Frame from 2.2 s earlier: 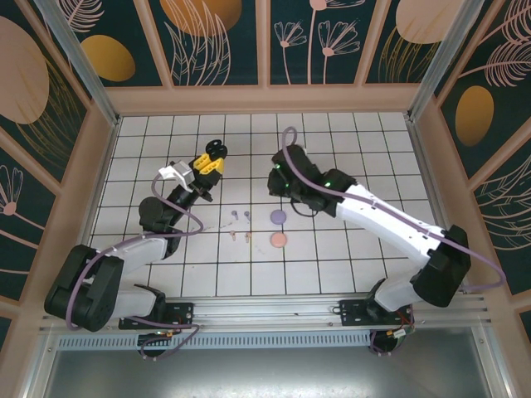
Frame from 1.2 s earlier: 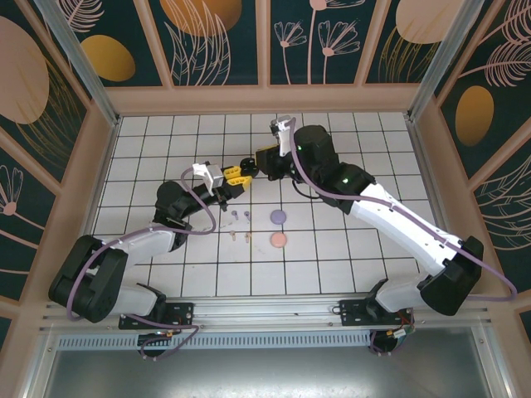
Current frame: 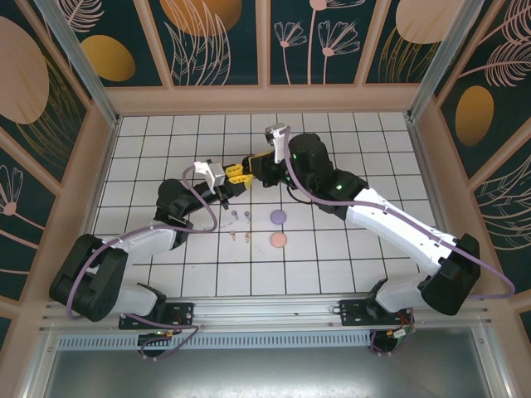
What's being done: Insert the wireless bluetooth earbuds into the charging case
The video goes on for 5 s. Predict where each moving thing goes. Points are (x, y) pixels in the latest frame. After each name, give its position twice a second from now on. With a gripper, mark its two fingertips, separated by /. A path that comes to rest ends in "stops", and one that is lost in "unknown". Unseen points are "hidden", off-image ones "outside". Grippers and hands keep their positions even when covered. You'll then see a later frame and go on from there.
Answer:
black charging case: (250, 166) (250, 166) (250, 166) (251, 166) (251, 167) (253, 168) (252, 166) (251, 163) (255, 164) (260, 172) (264, 176)
robot's left gripper: (250, 171)/(251, 174) (250, 172)/(252, 175) (250, 172)/(252, 175) (250, 171)/(252, 174) (251, 173)/(253, 176) (252, 173)/(254, 176) (252, 172)/(254, 175) (251, 169)/(253, 172) (253, 169)/(255, 172) (258, 177)/(259, 180) (260, 177)/(262, 180)
robot's right gripper: (251, 161)/(254, 159) (252, 165)/(256, 163) (253, 165)/(256, 163) (253, 162)/(256, 161) (254, 161)/(256, 161) (255, 164)/(257, 163) (254, 164)/(257, 163) (252, 161)/(267, 157) (260, 140)/(277, 137) (267, 143)/(268, 143) (259, 160)/(260, 160)

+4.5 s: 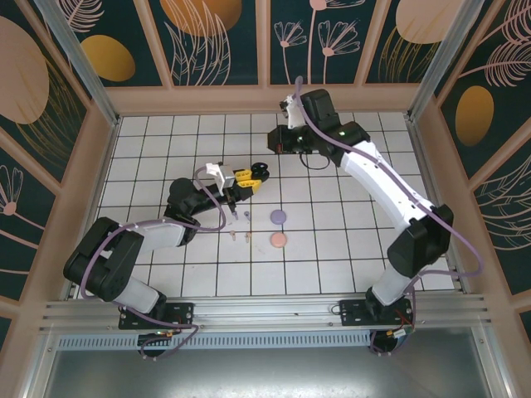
black charging case: (260, 172) (264, 176) (268, 180) (269, 163) (269, 167) (265, 170) stops
robot's left gripper: (258, 177)/(259, 180) (260, 177)/(261, 180) (265, 181)/(266, 184) (267, 163)/(269, 164) (268, 170)/(271, 170) (264, 173)/(268, 172) (247, 173)/(258, 171) (227, 153)/(240, 152) (207, 159)/(226, 156) (172, 158)/(198, 147) (170, 161)/(197, 151)
robot's right gripper: (268, 142)/(268, 142) (259, 160)/(260, 160) (274, 171)/(274, 171) (296, 184)/(310, 188) (299, 188)/(314, 192) (300, 187)/(316, 192) (300, 189)/(319, 194) (288, 215)/(309, 218) (275, 235)/(297, 236) (268, 235)/(290, 235) (270, 238)/(290, 237)

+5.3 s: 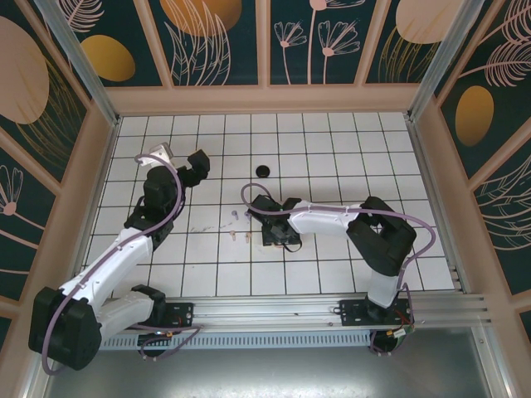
pink charging case: (278, 240) (279, 237) (271, 214) (263, 191) (256, 168) (253, 168) (253, 168) (257, 171) (267, 174) (275, 182) (275, 182)
robot's left gripper: (173, 163)/(199, 152) (191, 170)/(215, 164) (215, 175)/(233, 176) (236, 176)/(247, 178) (246, 173)/(253, 175) (252, 170)/(256, 171) (254, 169)/(256, 169) (255, 171)/(257, 171) (266, 175)/(268, 176) (274, 182)/(275, 184) (274, 183)/(275, 185)
robot's right gripper: (272, 239)/(288, 237) (271, 234)/(284, 234) (279, 177)/(291, 182) (265, 163)/(274, 171) (253, 160)/(262, 169) (250, 162)/(259, 170) (250, 161)/(260, 169) (259, 142)/(274, 155) (302, 183)/(319, 186) (287, 189)/(300, 186) (277, 182)/(289, 179)

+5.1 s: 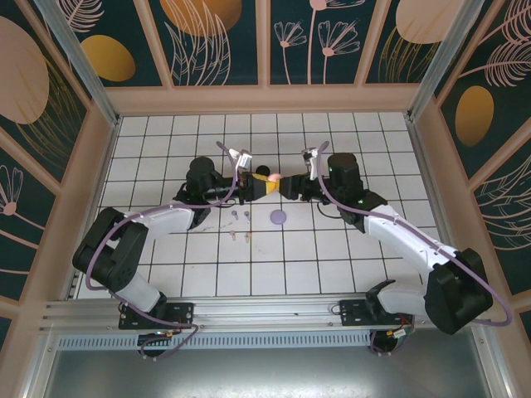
pink charging case: (275, 182) (275, 181) (275, 183) (276, 183) (280, 182) (283, 181) (286, 182) (288, 187) (284, 192) (278, 195) (276, 194)
robot's left gripper: (274, 183)/(275, 185) (274, 183)/(275, 185) (274, 186)/(274, 188) (274, 186)/(275, 188) (275, 187)/(276, 188) (274, 184)/(276, 189) (269, 173)/(279, 187) (267, 186)/(276, 198) (272, 188)/(277, 199) (274, 195)/(277, 201) (276, 197)/(277, 199)
robot's right gripper: (277, 183)/(289, 180) (290, 180)/(300, 180) (288, 185)/(295, 184) (282, 185)/(289, 184) (281, 184)/(284, 184) (282, 183)/(282, 183) (298, 182)/(299, 182) (301, 187)/(302, 187) (289, 192)/(289, 192) (284, 193)/(284, 193) (283, 192)/(284, 192)

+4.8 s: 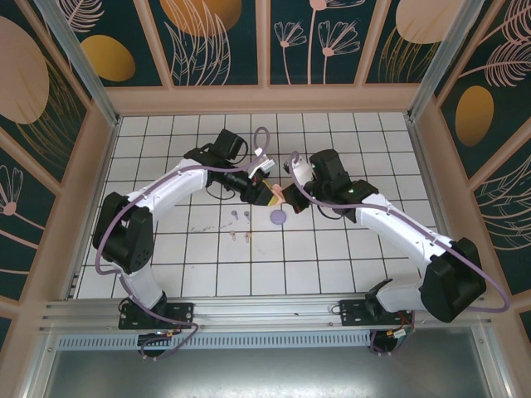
pink charging case: (277, 194) (275, 195) (238, 166) (205, 150) (190, 146) (187, 144) (185, 143) (185, 143) (190, 141) (201, 158) (222, 168)
robot's left gripper: (275, 196)/(277, 200) (273, 198)/(275, 200) (240, 166)/(243, 168) (202, 152)/(206, 153) (190, 146)/(194, 147) (189, 146)/(192, 146) (188, 146)/(192, 146) (188, 147)/(192, 147) (193, 146)/(197, 146) (201, 162)/(204, 164) (239, 185)/(242, 188)
robot's right gripper: (283, 193)/(283, 193) (281, 189)/(293, 182) (272, 199)/(286, 195) (232, 222)/(247, 220) (231, 231)/(244, 229) (228, 231)/(238, 229) (228, 233)/(238, 231) (232, 232)/(237, 231) (233, 226)/(236, 225) (261, 184)/(265, 184) (271, 162)/(275, 161)

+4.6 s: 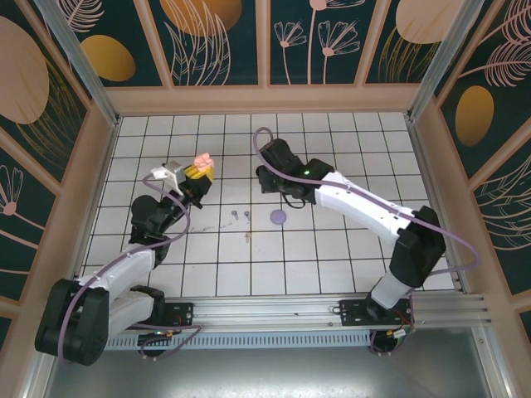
pink charging case: (203, 163) (226, 170) (249, 177) (258, 180) stops
robot's left gripper: (206, 166)/(210, 168) (244, 187)/(247, 191) (260, 181)/(262, 186) stops
robot's right gripper: (267, 178)/(271, 177) (271, 162)/(275, 161) (262, 170)/(265, 169) (257, 171)/(260, 169) (256, 172)/(259, 171) (257, 175)/(259, 173) (259, 177)/(261, 175) (259, 163)/(262, 162) (258, 169)/(260, 168) stops

